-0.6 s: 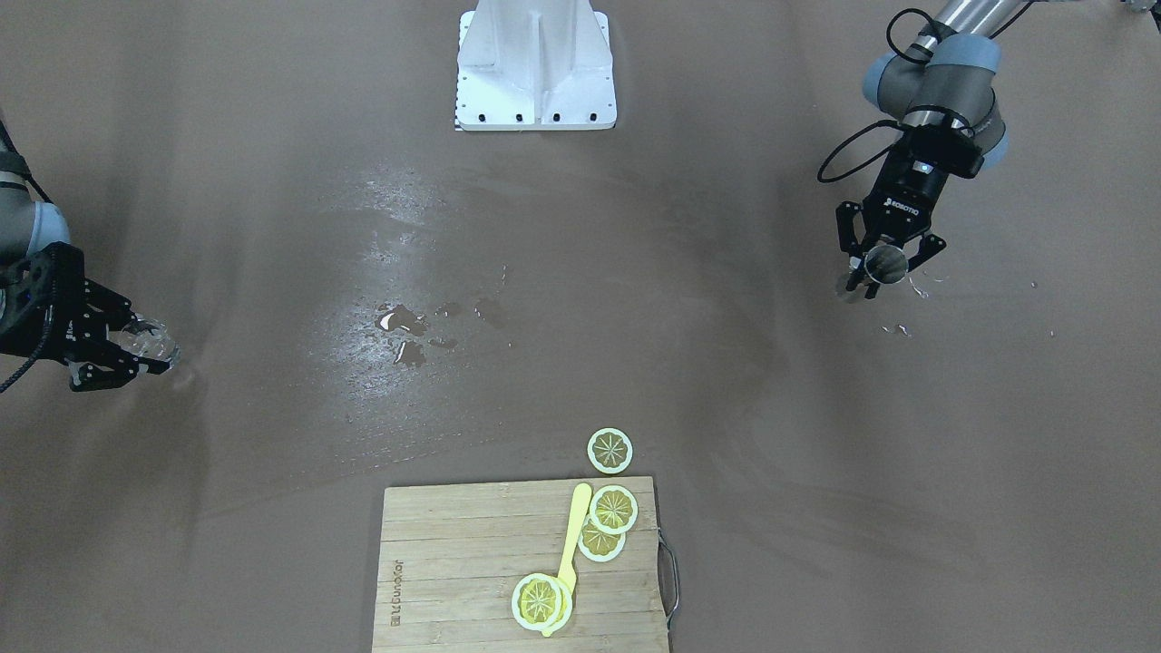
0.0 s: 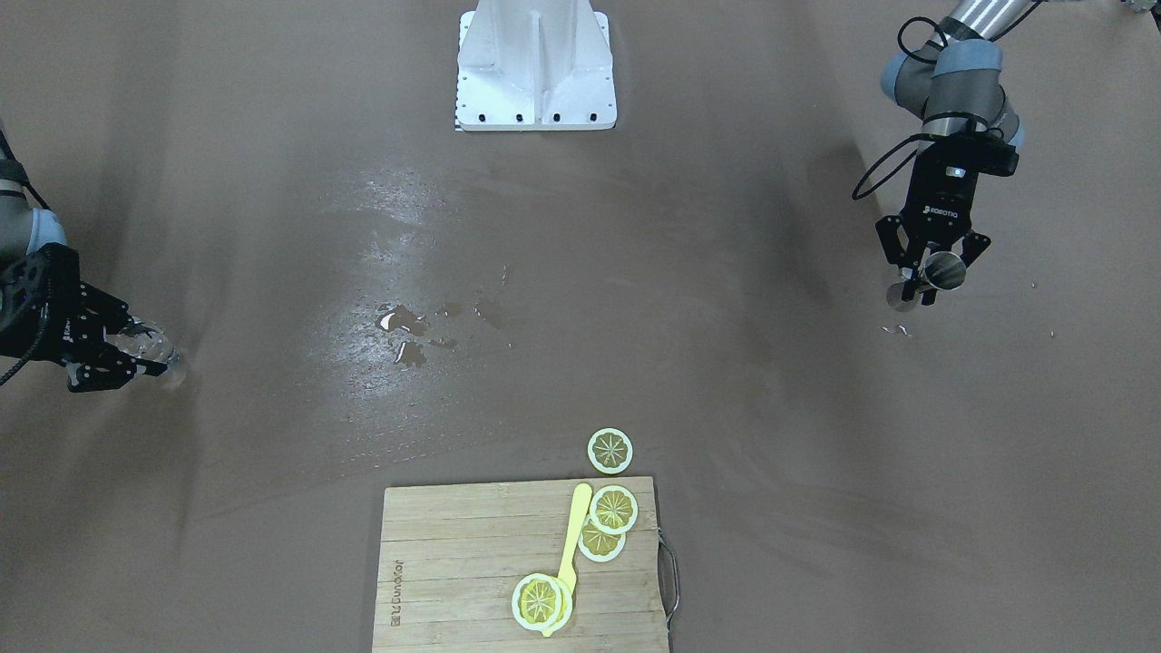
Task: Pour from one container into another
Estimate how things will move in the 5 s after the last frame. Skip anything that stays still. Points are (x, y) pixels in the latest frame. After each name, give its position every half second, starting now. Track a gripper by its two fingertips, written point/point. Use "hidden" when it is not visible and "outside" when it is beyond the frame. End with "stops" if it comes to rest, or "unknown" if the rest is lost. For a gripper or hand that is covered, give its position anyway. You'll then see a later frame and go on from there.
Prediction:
steel double-cone jigger: (925, 281) (933, 280) (941, 279) (948, 278) (934, 272) (923, 268) stops
robot's left gripper: (924, 306)/(908, 302) (946, 297)/(931, 296) (964, 297)/(950, 298) (950, 297)/(936, 298) (932, 293)/(918, 294) (948, 283)/(899, 287) (967, 263)/(907, 267) (971, 247)/(910, 249) (981, 230)/(917, 231) (910, 207)/(844, 205) (831, 212)/(769, 203)
robot's right gripper: (161, 338)/(165, 367) (157, 339)/(160, 367) (155, 339)/(158, 367) (156, 338)/(158, 368) (154, 334)/(157, 370) (151, 324)/(155, 373) (159, 314)/(163, 371) (186, 322)/(186, 385) (188, 380)/(160, 451) (138, 442)/(70, 510) (4, 479)/outside

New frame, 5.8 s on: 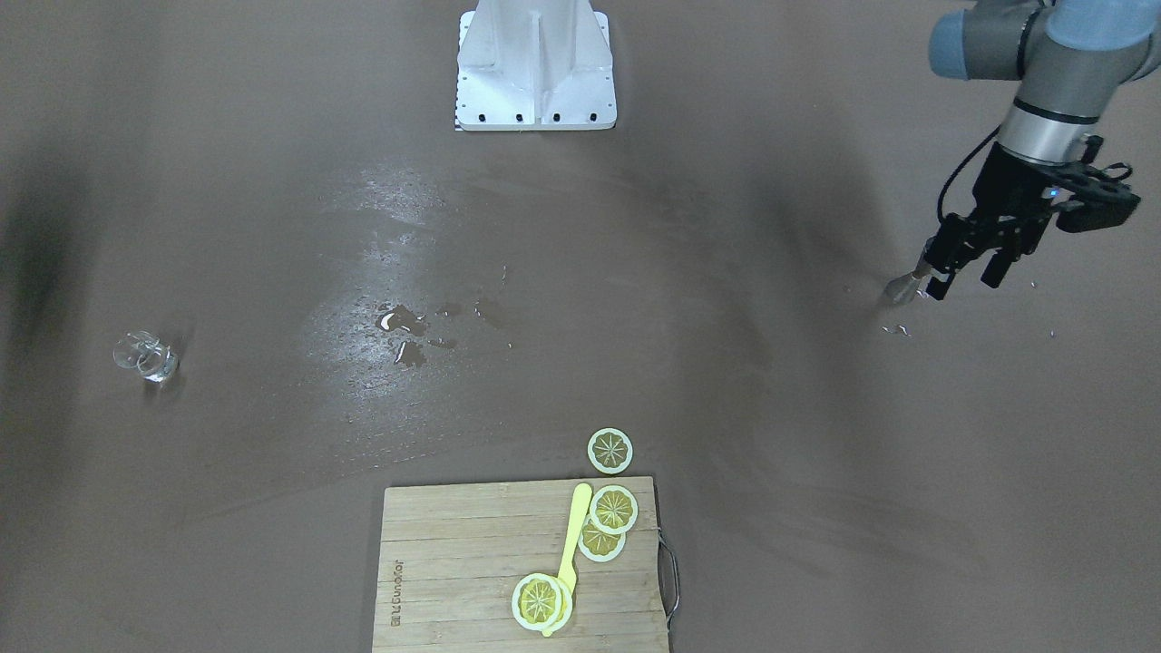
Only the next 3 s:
robot's left gripper: (976, 285)/(923, 294) (1077, 276)/(1042, 304) outside/(1141, 269) outside outside outside outside

